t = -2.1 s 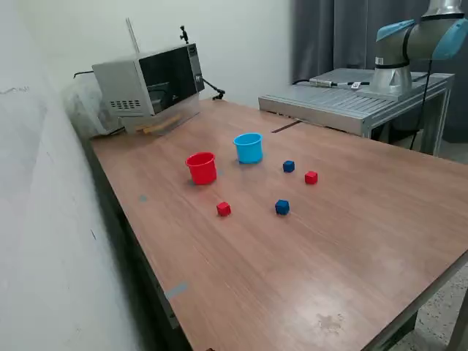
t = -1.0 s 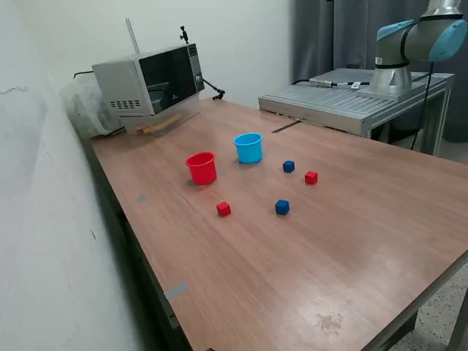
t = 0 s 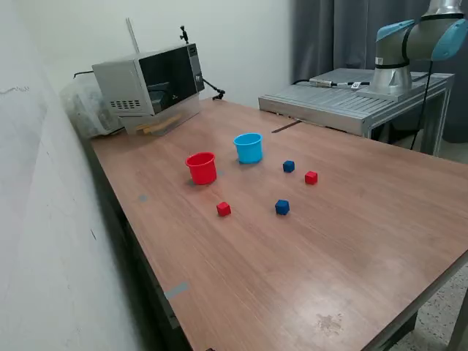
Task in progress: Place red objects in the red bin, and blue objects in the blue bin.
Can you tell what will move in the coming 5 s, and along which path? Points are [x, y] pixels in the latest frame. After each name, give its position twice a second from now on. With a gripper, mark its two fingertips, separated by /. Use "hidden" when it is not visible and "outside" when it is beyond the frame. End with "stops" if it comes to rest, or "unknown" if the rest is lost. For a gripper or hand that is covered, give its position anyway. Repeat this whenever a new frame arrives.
gripper: outside outside outside [310, 4]/[339, 2] [288, 78]/[313, 82] [284, 126]/[307, 133] [287, 145]/[310, 153] [289, 153]/[314, 159] [285, 158]/[311, 164] [280, 160]/[305, 166] [274, 161]/[298, 168]

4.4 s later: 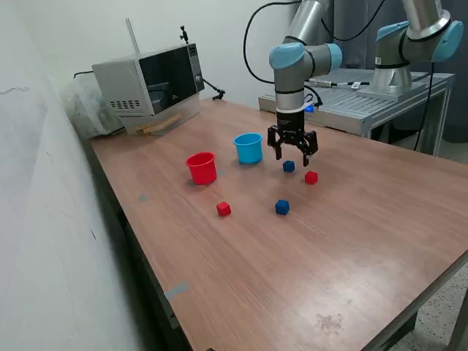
blue cube: [289, 167] [289, 167] [289, 167] [288, 166] [286, 165] [284, 156] [277, 141] [259, 127] [241, 123] stops
gripper: [280, 159]/[306, 165] [275, 161]/[299, 167] [272, 163]/[296, 169] [285, 170]/[285, 170] [286, 170]/[286, 170] [283, 162]/[283, 162] [277, 145]/[277, 145] [255, 130]/[255, 130] [237, 128]/[237, 128] [232, 127]/[232, 127] [236, 129]/[236, 129]

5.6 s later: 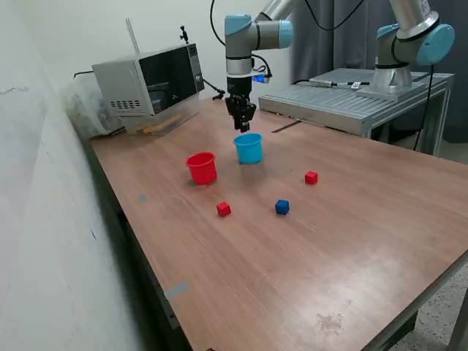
gripper: [241, 131]/[241, 131] [236, 126]/[246, 131] [233, 117]/[249, 124] [251, 77]/[273, 82] [287, 44]/[317, 46] [323, 46]/[364, 45] [311, 113]/[351, 116] [288, 161]/[320, 169] [283, 175]/[314, 184] [283, 187]/[315, 198] [277, 195]/[309, 206]

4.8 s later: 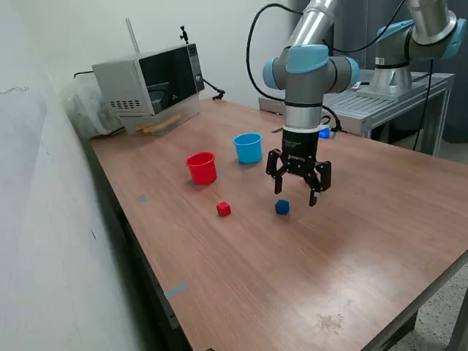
blue cube: [282, 207] [282, 207] [282, 207] [282, 207] [279, 197] [279, 153] [261, 117] [248, 109] [249, 115] [250, 123] [248, 136]
gripper: [280, 193]/[312, 204] [271, 196]/[301, 208] [268, 197]/[297, 209] [282, 210]/[282, 210] [280, 207]/[280, 207] [279, 159]/[279, 159] [261, 115]/[261, 115] [246, 110]/[246, 110] [250, 119]/[250, 119] [251, 128]/[251, 128] [246, 131]/[246, 131]

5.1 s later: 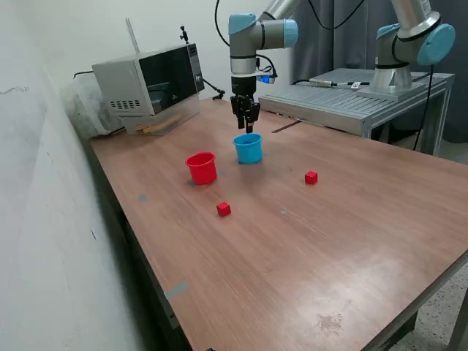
gripper: [245, 131]/[245, 131] [238, 123]/[251, 130] [258, 106]/[279, 111] [302, 87]/[333, 89] [328, 91]/[363, 93] [317, 122]/[350, 126] [306, 150]/[337, 156] [297, 160]/[324, 167] [298, 164]/[323, 172] [303, 166]/[330, 173] [304, 166]/[331, 174]

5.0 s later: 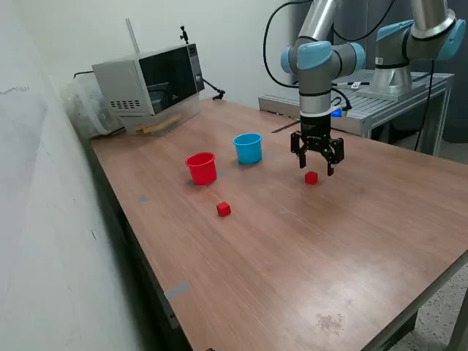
red cube: [311, 178] [312, 178] [312, 178] [306, 173] [299, 166] [291, 159] [266, 141] [236, 120] [209, 113] [200, 127] [199, 136]
gripper: [304, 166]/[331, 174] [318, 177]/[318, 177] [318, 178]/[318, 178] [315, 175]/[315, 175] [313, 174]/[313, 174] [298, 163]/[298, 163] [280, 136]/[280, 136] [246, 115]/[246, 115] [214, 116]/[214, 116] [205, 131]/[205, 131] [204, 142]/[204, 142]

